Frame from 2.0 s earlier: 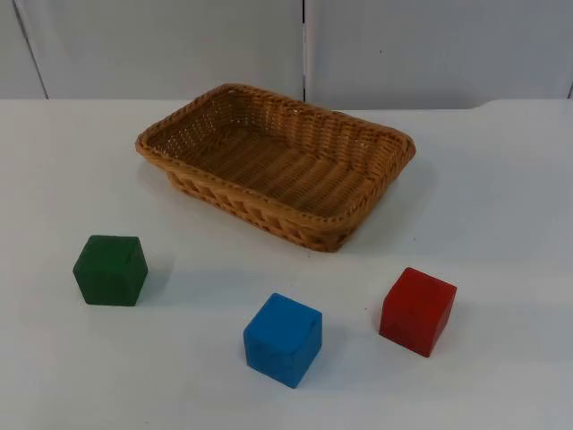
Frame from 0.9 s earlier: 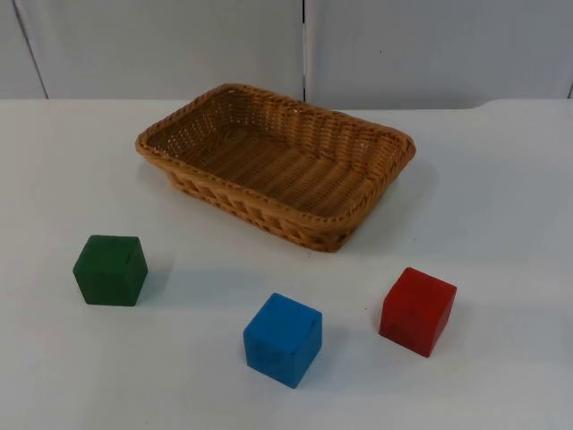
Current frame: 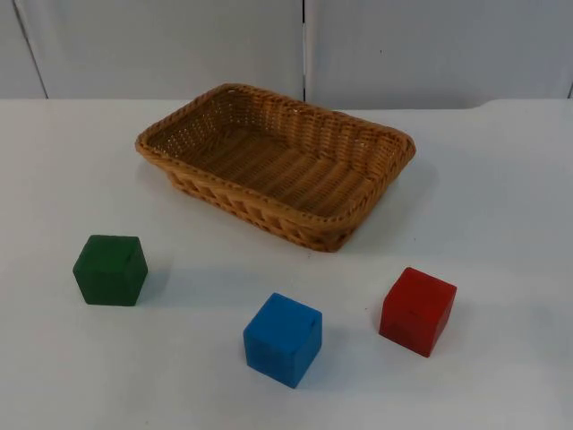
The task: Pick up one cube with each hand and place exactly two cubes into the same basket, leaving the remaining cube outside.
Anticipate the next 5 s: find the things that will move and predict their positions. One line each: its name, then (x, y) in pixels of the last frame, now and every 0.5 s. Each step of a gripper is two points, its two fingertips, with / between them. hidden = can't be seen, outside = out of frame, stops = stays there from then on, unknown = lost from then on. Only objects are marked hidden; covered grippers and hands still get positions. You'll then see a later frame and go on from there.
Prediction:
red cube: (418, 312) (418, 312) (418, 312) (418, 312) (418, 312) (418, 312) (418, 312) (418, 312) (418, 312) (423, 306) (427, 300)
robot's left gripper: outside outside outside outside/(13, 172) outside/(41, 219) outside/(56, 214) (9, 186)/(95, 184) (41, 206)/(122, 206) (62, 237)/(137, 237) (65, 263)/(138, 264) (64, 265)/(138, 266)
robot's right gripper: outside outside outside outside (507, 261)/(569, 215) (450, 251)/(510, 208) (431, 275)/(488, 232) (415, 302)/(464, 255) (407, 309)/(453, 261) (403, 335)/(448, 287) (395, 320)/(441, 273)

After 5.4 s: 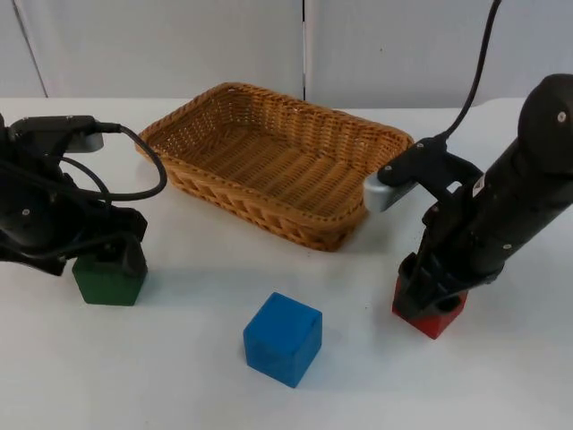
green cube: (110, 271) (102, 239) (97, 205) (97, 169) (97, 133) (116, 106) (160, 99) (189, 104) (207, 129) (225, 153) (229, 158)
red cube: (431, 296) (440, 241) (444, 197) (442, 169) (440, 141) (409, 110) (342, 100) (335, 131) (334, 148) (332, 165) (327, 171)
robot's left gripper: (74, 267)/(128, 268) (84, 277)/(125, 277) (66, 175)/(111, 174) (60, 160)/(105, 161) (63, 136)/(107, 137) (103, 107)/(143, 107) (143, 100)/(177, 100) (181, 110)/(211, 109) (204, 145)/(233, 145) (205, 147)/(234, 147) (199, 110)/(246, 108)
robot's right gripper: (405, 308)/(430, 283) (410, 278)/(435, 254) (431, 158)/(460, 133) (436, 137)/(466, 111) (425, 116)/(459, 94) (378, 103)/(413, 87) (305, 99)/(335, 87) (308, 135)/(337, 124) (308, 172)/(335, 160) (308, 170)/(335, 158) (299, 82)/(341, 67)

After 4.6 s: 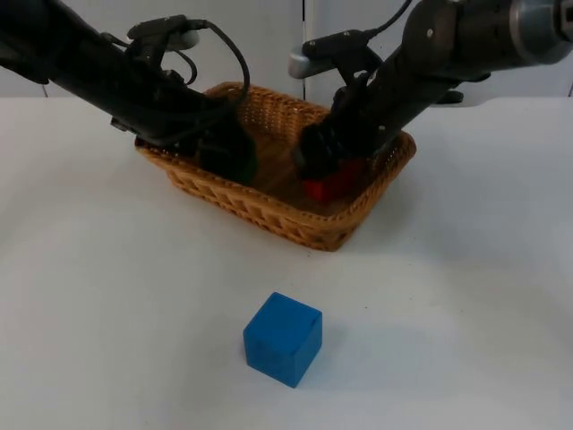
robot's left gripper: (202, 148)/(240, 147) (197, 96)/(244, 93) outside outside outside outside outside outside outside outside outside
robot's right gripper: (306, 170)/(337, 157) (300, 55)/(344, 40) outside outside outside outside outside outside outside outside outside

